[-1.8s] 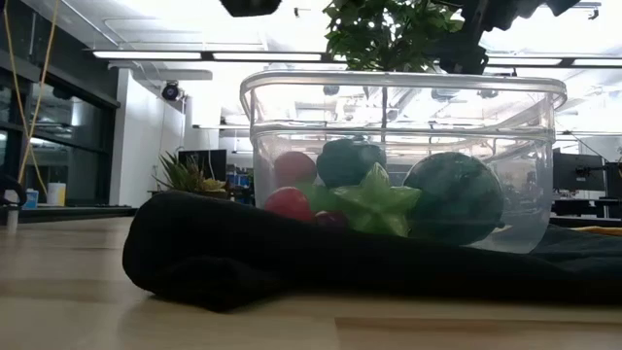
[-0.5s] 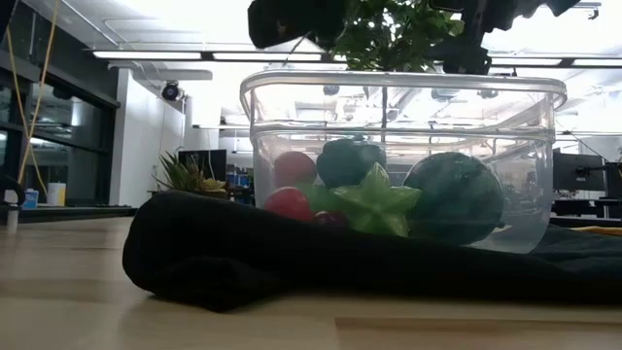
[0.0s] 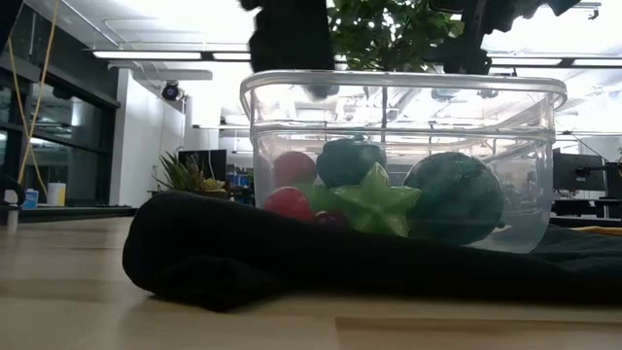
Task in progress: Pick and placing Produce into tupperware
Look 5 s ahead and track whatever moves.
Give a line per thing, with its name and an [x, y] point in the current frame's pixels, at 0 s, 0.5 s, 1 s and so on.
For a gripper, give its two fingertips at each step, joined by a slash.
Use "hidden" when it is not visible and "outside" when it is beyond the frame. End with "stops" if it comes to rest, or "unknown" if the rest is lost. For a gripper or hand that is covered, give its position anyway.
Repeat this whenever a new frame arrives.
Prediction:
dark purple plum: [318, 81] [324, 82] [317, 137] [310, 187] stops
robot's left gripper: [331, 67]/[336, 47] [334, 72]/[339, 53] [336, 81]/[347, 50] [322, 86]/[332, 58] [323, 17]/outside outside outside [167, 95]/[175, 88] [165, 130]/[173, 126] [198, 144]/[205, 140] [235, 156]/[239, 152]
robot's right gripper: [433, 5]/[424, 58] [431, 7]/[423, 59] [431, 7]/[423, 59] [431, 7]/[424, 59] [427, 12]/[422, 63] [422, 18]/[420, 66] [415, 30]/[418, 75] [404, 40]/[415, 81] [402, 47]/[415, 86] stops

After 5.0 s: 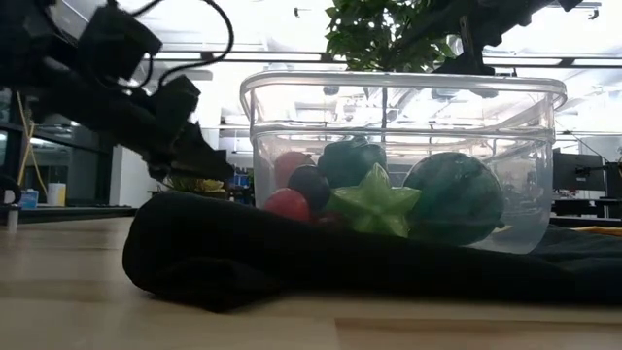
robot's left gripper: [237, 159]/[240, 155] [274, 180]/[277, 179] [299, 202]/[306, 201] [310, 200]/[317, 199] [318, 195]/[324, 195] [323, 194]/[328, 194] [337, 206]/[344, 207] [334, 210]/[340, 212] [336, 210]/[338, 211] [339, 207]/[340, 207] [349, 171]/[351, 170]
robot's right gripper: [404, 46]/[415, 85] [407, 47]/[418, 86] [412, 56]/[423, 94] stops

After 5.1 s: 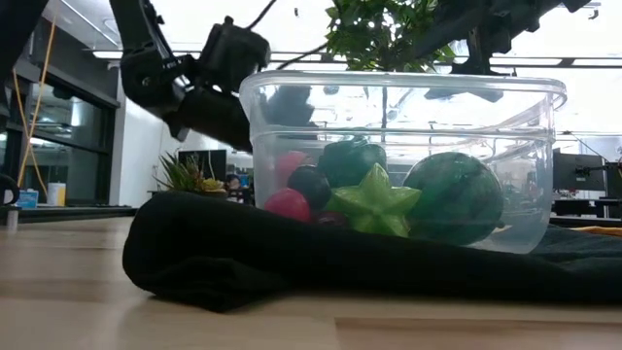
dark red strawberry: hidden [310, 90] [290, 30] hidden hidden [345, 32] [329, 67] [327, 87] [329, 127] [333, 170] [333, 170]
robot's left gripper: [351, 159]/[352, 158] [332, 103]/[333, 102] [310, 22]/[309, 18] outside outside [359, 25]/[359, 16] [342, 67]/[342, 60] [333, 95]/[334, 88] [342, 87]/[343, 70] [368, 19]/outside outside
robot's right gripper: [414, 59]/[425, 96] [414, 59]/[424, 96] [411, 55]/[422, 93] [408, 49]/[418, 88] [407, 48]/[418, 87] [406, 28]/[412, 71] outside/[424, 40] outside/[436, 31] outside/[436, 30] outside/[434, 25] outside

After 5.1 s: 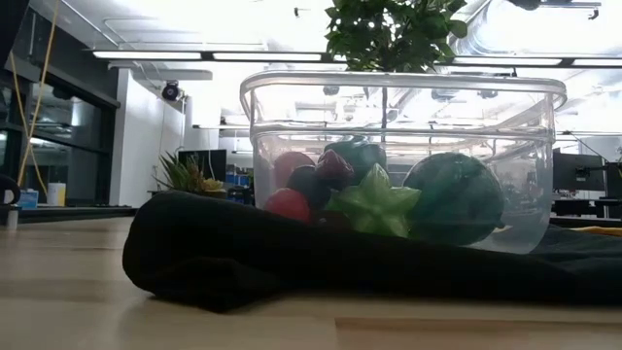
robot's left gripper: outside outside outside outside [186, 11]/[186, 11] [183, 36]/[183, 36] [181, 53]/[181, 53] [170, 52]/[170, 52] [159, 95]/[159, 95] stops

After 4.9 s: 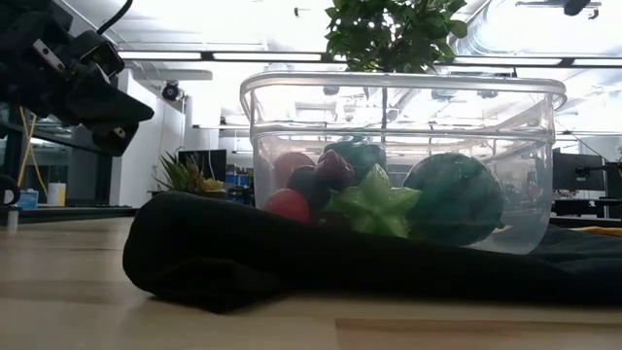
robot's right gripper: outside outside outside outside [512, 65]/[512, 66] [512, 73]/[512, 73] stops

